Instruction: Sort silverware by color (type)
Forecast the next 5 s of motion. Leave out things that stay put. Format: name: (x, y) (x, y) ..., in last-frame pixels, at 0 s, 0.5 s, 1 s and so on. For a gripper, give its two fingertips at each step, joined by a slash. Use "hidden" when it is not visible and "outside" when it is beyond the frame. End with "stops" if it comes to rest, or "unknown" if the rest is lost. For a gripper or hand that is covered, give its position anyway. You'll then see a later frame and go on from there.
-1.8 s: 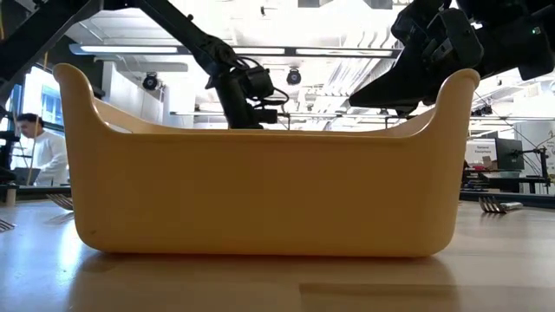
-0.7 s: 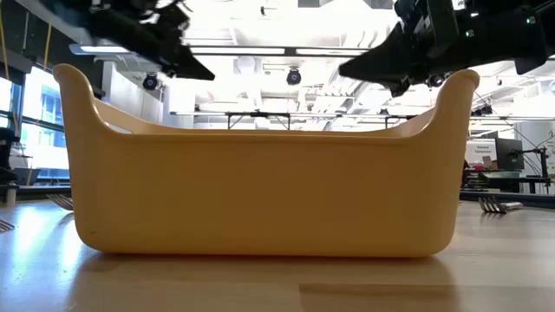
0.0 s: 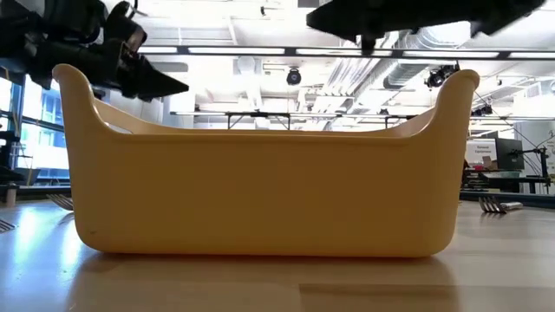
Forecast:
robot's left gripper: (189, 88)/(189, 88) (173, 117)/(173, 117) (156, 122)/(156, 122) (170, 119)/(170, 119) (195, 101)/(195, 101) (171, 152)/(171, 152) (181, 184)/(173, 187) (177, 196)/(169, 199) (170, 198)/(169, 199) (174, 157)/(174, 157) (200, 111)/(200, 111)
robot's right gripper: (302, 22)/(302, 24) (237, 47)/(245, 54) (224, 62)/(231, 66) (250, 39)/(251, 39) (315, 93)/(315, 93) (341, 100)/(341, 100) (353, 58)/(353, 58) (351, 54)/(351, 54) stops

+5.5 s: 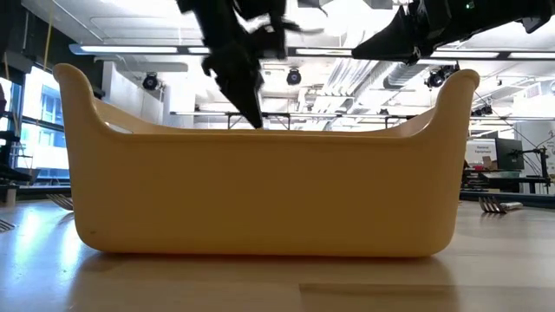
robot's left gripper: (260, 129)/(260, 129) (262, 173)/(262, 173) (262, 173)/(262, 173) (259, 178)/(259, 178) (260, 186)/(259, 187) (293, 151)/(293, 151) (256, 90)/(256, 90) (239, 69)/(239, 69) (235, 71)/(235, 71) (232, 70)/(232, 70) (194, 100)/(194, 100)
robot's right gripper: (351, 54)/(351, 54) (350, 50)/(350, 50) (343, 37)/(343, 37) (342, 45)/(342, 45) (337, 28)/(337, 28) (348, 64)/(348, 64) (369, 126)/(371, 126) (390, 186)/(390, 182) (378, 201)/(379, 196) (370, 197)/(371, 191) (370, 202)/(372, 197)

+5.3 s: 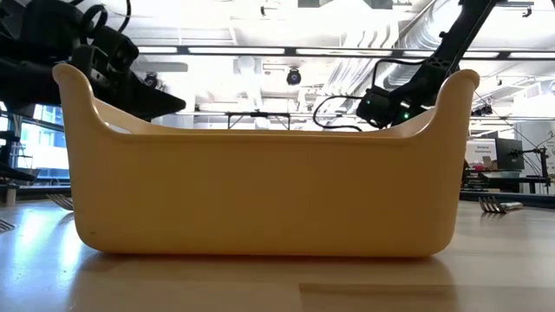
robot's left gripper: (186, 105)/(186, 104) (187, 102)/(187, 102) (187, 103)/(186, 103) (187, 105)/(187, 105) (186, 111)/(186, 111) (185, 113)/(185, 113) (185, 114)/(185, 114) (185, 116)/(185, 116) (183, 123)/(183, 123) (181, 128)/(181, 128) (148, 168)/(148, 168)
robot's right gripper: (369, 203)/(370, 200) (372, 199)/(372, 199) (348, 150)/(348, 150) (309, 100)/(309, 100) (285, 134)/(285, 134) (289, 149)/(289, 149) (288, 162)/(288, 162) (284, 160)/(289, 158) (276, 118)/(277, 118) (340, 67)/(340, 67) (375, 88)/(375, 88)

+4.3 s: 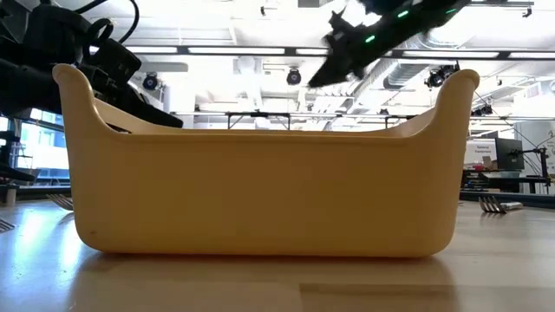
white-handled fork: (3, 225) (3, 225) (3, 225) (3, 225) (3, 225) (5, 223) (2, 198) (76, 146) (61, 211) stops
robot's left gripper: (183, 125)/(183, 124) (170, 145)/(170, 145) (87, 152)/(86, 152) outside outside outside outside (90, 37)/(89, 37) (100, 78)/(100, 78) (100, 155)/(95, 152) (109, 193)/(108, 196)
robot's right gripper: (309, 86)/(309, 86) (368, 74)/(368, 74) (381, 96)/(381, 96) (383, 94)/(383, 94) (383, 94)/(383, 94) (385, 92)/(385, 92) (386, 93)/(386, 93) (386, 94)/(386, 94) (387, 98)/(387, 98) (388, 99)/(388, 99) (389, 103)/(389, 103)

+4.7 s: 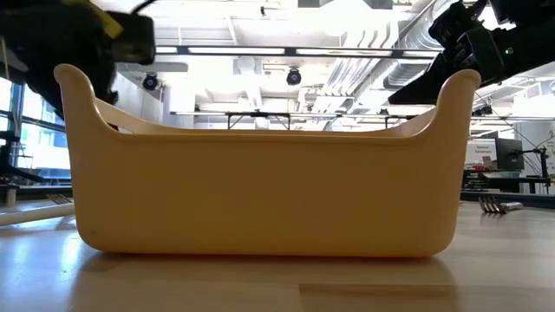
white-handled fork: (61, 211) (61, 209) (62, 208) (84, 191) (136, 152) (189, 113) (221, 89) hidden hidden hidden hidden
robot's left gripper: (121, 161)/(120, 158) (114, 197)/(114, 201) (125, 210)/(124, 216) (116, 205)/(116, 206) (160, 84)/(160, 84) outside (280, 111)/(280, 110) (262, 96)/(260, 91) (193, 100)/(193, 100) (179, 148)/(181, 148) (171, 183)/(176, 184)

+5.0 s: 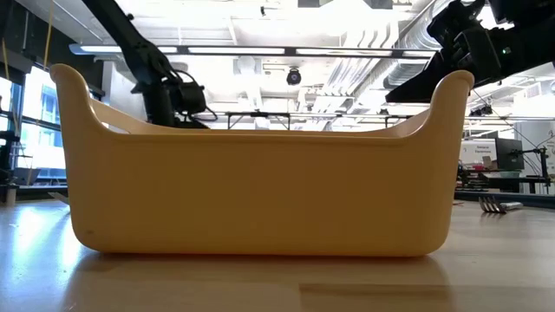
robot's left gripper: (171, 183)/(176, 184) (164, 198)/(169, 200) (164, 199)/(164, 199) (196, 134)/(196, 134) (268, 108)/(268, 108) (293, 152)/(293, 152) (288, 172)/(288, 172) (276, 159)/(276, 159) (264, 126)/(264, 126) (230, 95)/(230, 95) (216, 106)/(216, 106)
robot's right gripper: (385, 98)/(385, 98) (385, 98)/(385, 98) (385, 98)/(385, 98) (385, 98)/(385, 98) (385, 98)/(385, 98) (385, 99)/(385, 99) (386, 101)/(386, 101) (390, 111)/(390, 111) (408, 121)/(407, 122) (453, 155)/(446, 151) (492, 203)/(481, 198)

